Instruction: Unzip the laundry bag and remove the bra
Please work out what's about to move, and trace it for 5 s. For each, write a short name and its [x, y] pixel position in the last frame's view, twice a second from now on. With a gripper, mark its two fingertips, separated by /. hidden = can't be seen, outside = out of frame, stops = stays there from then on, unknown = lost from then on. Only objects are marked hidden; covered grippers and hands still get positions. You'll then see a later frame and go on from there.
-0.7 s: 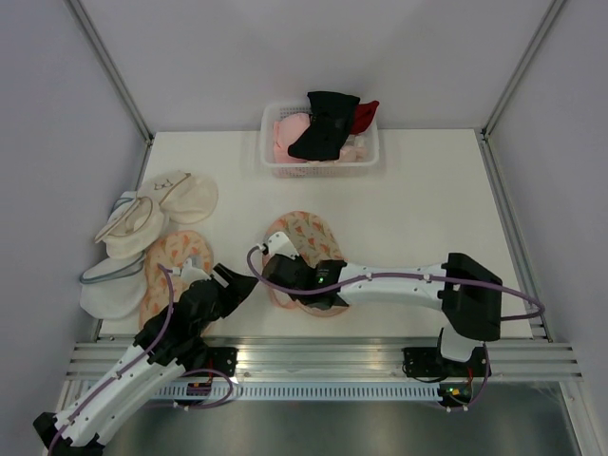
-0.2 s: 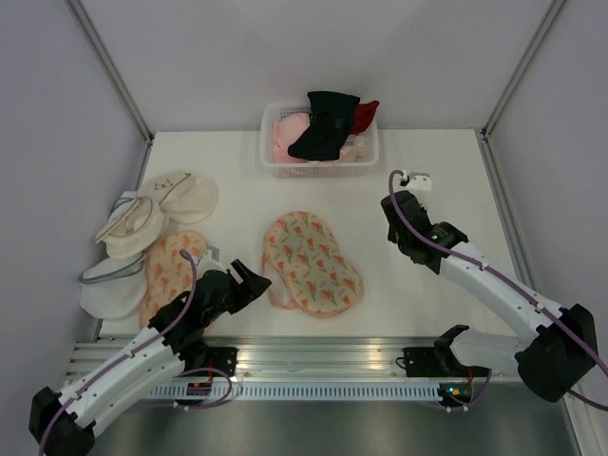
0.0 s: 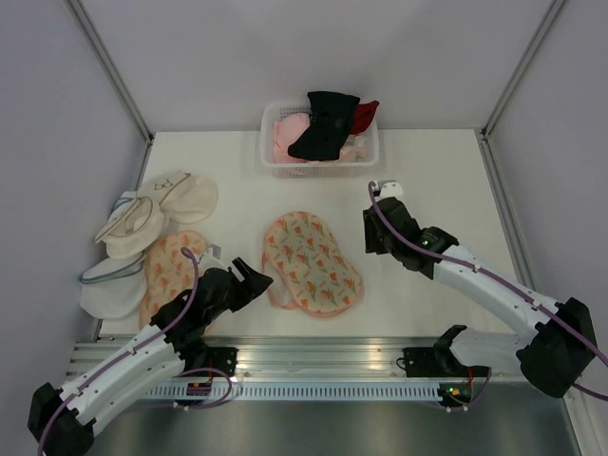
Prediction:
peach floral laundry bag: [312, 263] [310, 263] [310, 263] [310, 259] [333, 244] [359, 246] [365, 248] [359, 248] stops
black bra: hidden hidden hidden hidden [325, 255] [338, 250] [342, 249] [336, 250] [340, 227] [319, 150] [297, 133]
robot's left gripper: [253, 291]/[270, 279] [246, 290]/[261, 275] [243, 291]/[258, 275] [241, 292]/[255, 276] [242, 293]/[256, 277] [248, 296]/[265, 282] [253, 295]/[269, 282] stops
robot's right gripper: [367, 239]/[380, 237] [311, 287]/[324, 277] [284, 294]/[297, 282] [301, 278]/[301, 278] [378, 214]/[378, 214] [379, 216]/[397, 217] [345, 239]/[362, 236] [337, 248]/[342, 247] [342, 234]/[342, 234] [325, 152]/[325, 152] [295, 126]/[295, 126]

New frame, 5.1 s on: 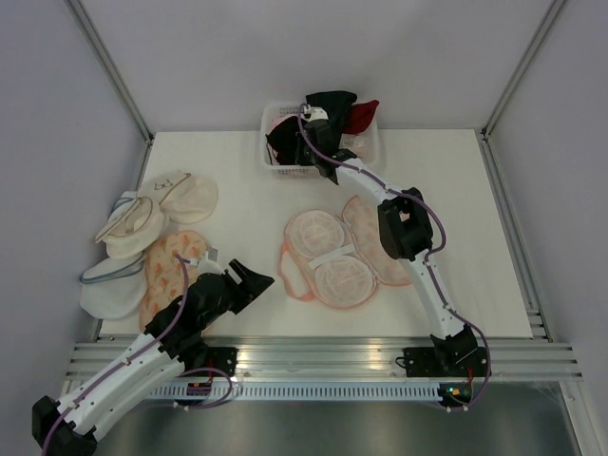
peach floral laundry bag: [357, 249] [357, 249] [357, 249] [357, 249] [357, 249] [351, 247] [342, 252] [330, 259] [321, 265] stops
robot's left gripper: [257, 292]/[271, 279] [256, 294]/[271, 281] [256, 294]/[271, 281] [259, 297]/[274, 284] [259, 299]/[274, 287] [263, 299]/[278, 287] [263, 297]/[277, 286] [262, 300]/[276, 289] [264, 297]/[281, 286] [278, 280]/[293, 283] [283, 273]/[297, 282]
robot's right gripper: [297, 154]/[297, 154] [289, 150]/[306, 147] [350, 139]/[379, 141] [426, 250]/[452, 263] [424, 263]/[427, 265] [419, 251]/[419, 251] [355, 261]/[355, 261] [315, 314]/[316, 313] [316, 290]/[337, 271] [339, 280]/[363, 264] [339, 279]/[362, 262]

